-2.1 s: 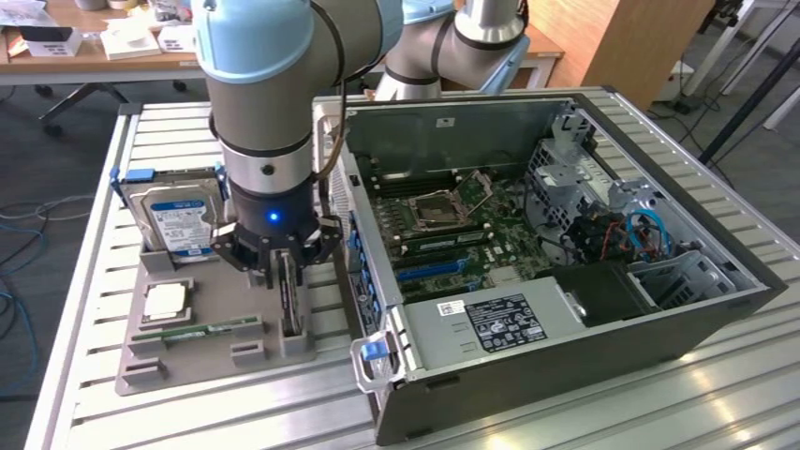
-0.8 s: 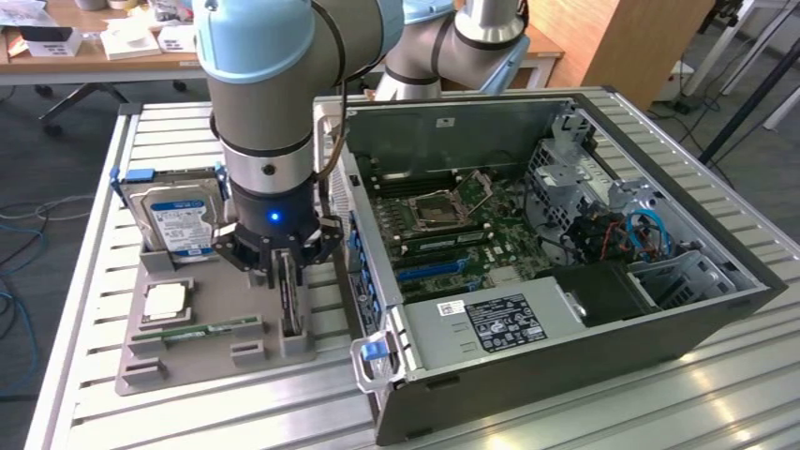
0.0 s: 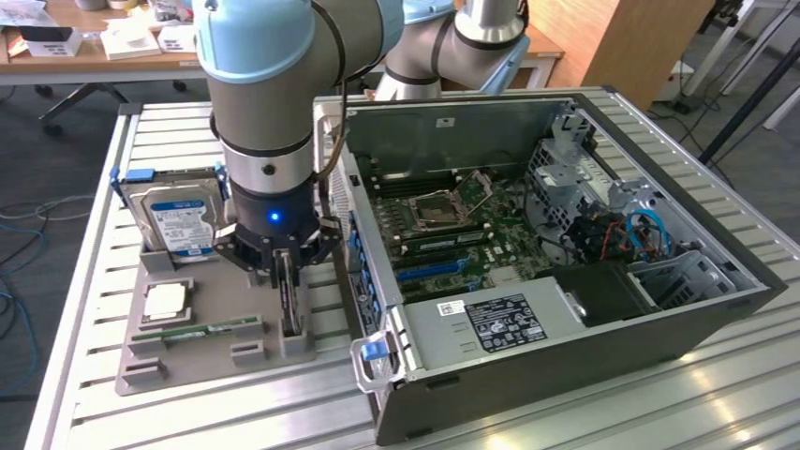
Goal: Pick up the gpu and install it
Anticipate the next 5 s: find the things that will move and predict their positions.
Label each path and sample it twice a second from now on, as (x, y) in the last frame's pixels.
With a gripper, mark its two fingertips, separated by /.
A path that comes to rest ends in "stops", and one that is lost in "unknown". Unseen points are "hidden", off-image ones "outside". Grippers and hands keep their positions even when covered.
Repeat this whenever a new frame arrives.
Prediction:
graphics card: (288, 288) (287, 288) (286, 288) (286, 288) (286, 288) (286, 287) (286, 286) (286, 281) (285, 274) (283, 265) (281, 254)
gripper: (297, 284)/(278, 286) (297, 284)/(278, 286) (296, 284)/(280, 286) (294, 284)/(281, 286) (294, 284)/(281, 286) (295, 284)/(281, 286) (295, 284)/(281, 285) (294, 280)/(280, 282) (293, 274)/(279, 275) (292, 265)/(278, 267) (291, 255)/(276, 256)

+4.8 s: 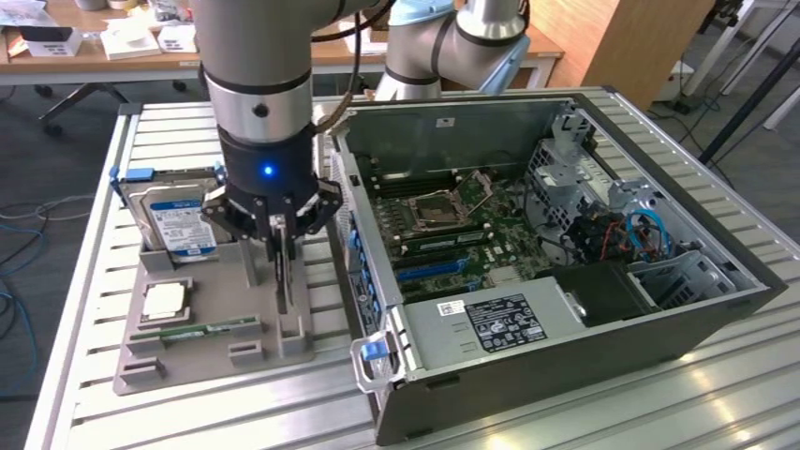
graphics card: (282, 259) (280, 246) (277, 234) (275, 221) (273, 208) (272, 198) (271, 188) (270, 180) (269, 174) (269, 167) (268, 160)
gripper: (291, 260)/(277, 261) (290, 248)/(274, 249) (288, 235)/(272, 237) (286, 222)/(270, 223) (284, 209)/(268, 211) (283, 200)/(266, 201) (282, 191)/(264, 192) (281, 184)/(263, 185) (280, 177)/(262, 178) (280, 173)/(261, 174) (279, 166)/(260, 167)

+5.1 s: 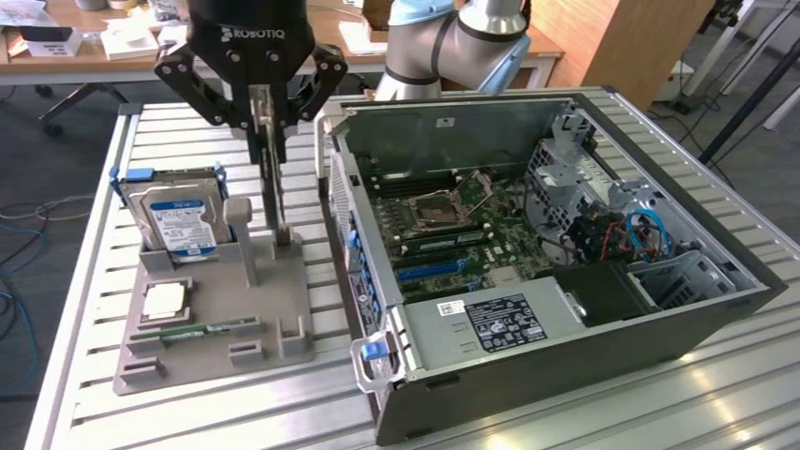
graphics card: (268, 159) (267, 156) (268, 154) (281, 153) (299, 152) (321, 150) (346, 148) (372, 146) (396, 143) (418, 141) (439, 140)
gripper: (279, 165)/(260, 166) (278, 159)/(259, 160) (278, 159)/(259, 160) (288, 158)/(269, 159) (303, 156)/(285, 158) (323, 154)/(305, 156) (346, 152)/(328, 153) (370, 150)/(353, 151) (392, 148)/(376, 149) (413, 146)/(398, 147) (434, 144)/(418, 145)

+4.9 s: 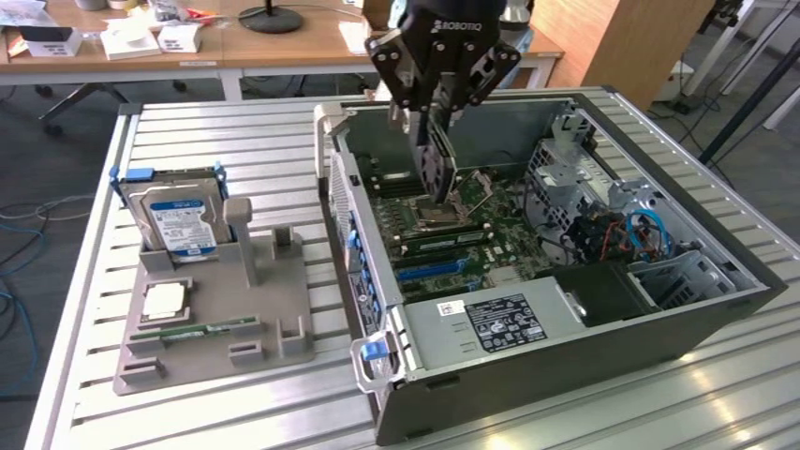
graphics card: (435, 140) (454, 138) (471, 137) (488, 135) (500, 133) (511, 132) (519, 131) stops
gripper: (430, 144)/(414, 145) (449, 142)/(434, 143) (467, 140)/(453, 141) (484, 139)/(469, 140) (498, 137)/(484, 138) (510, 136)/(496, 137) (519, 135)/(505, 136) stops

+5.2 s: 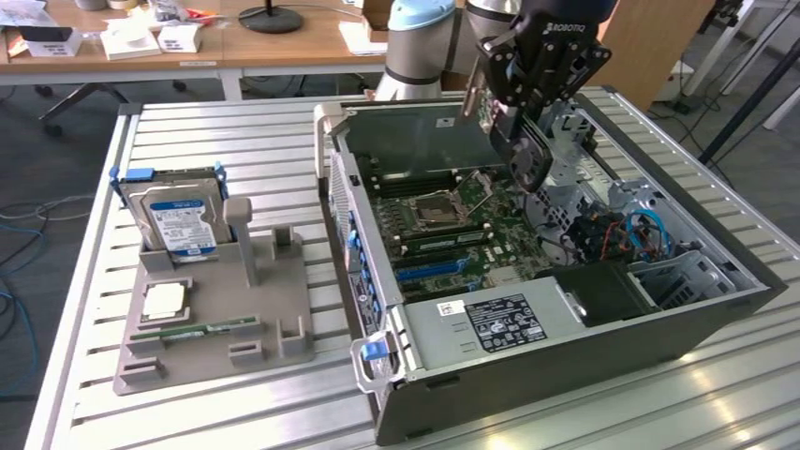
graphics card: (518, 131) (515, 131) (512, 130) (510, 130) (507, 130) (505, 130) (504, 130) (502, 131) stops

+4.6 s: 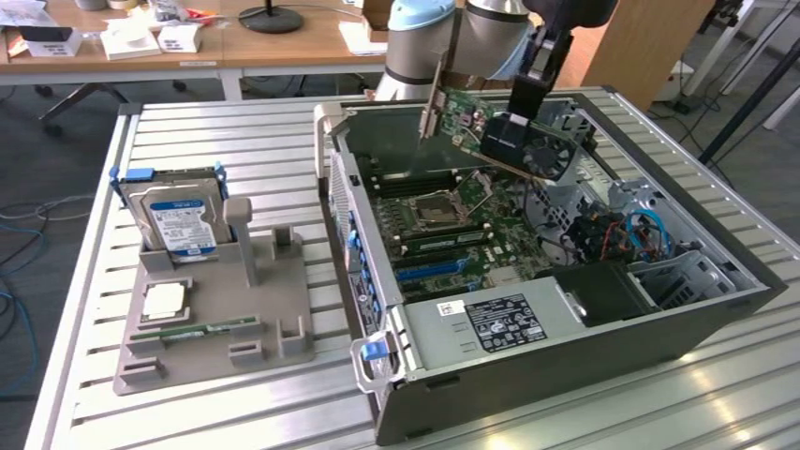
graphics card: (499, 132) (498, 134) (497, 135) (496, 137) (495, 138) (494, 140) (494, 142) (494, 143) stops

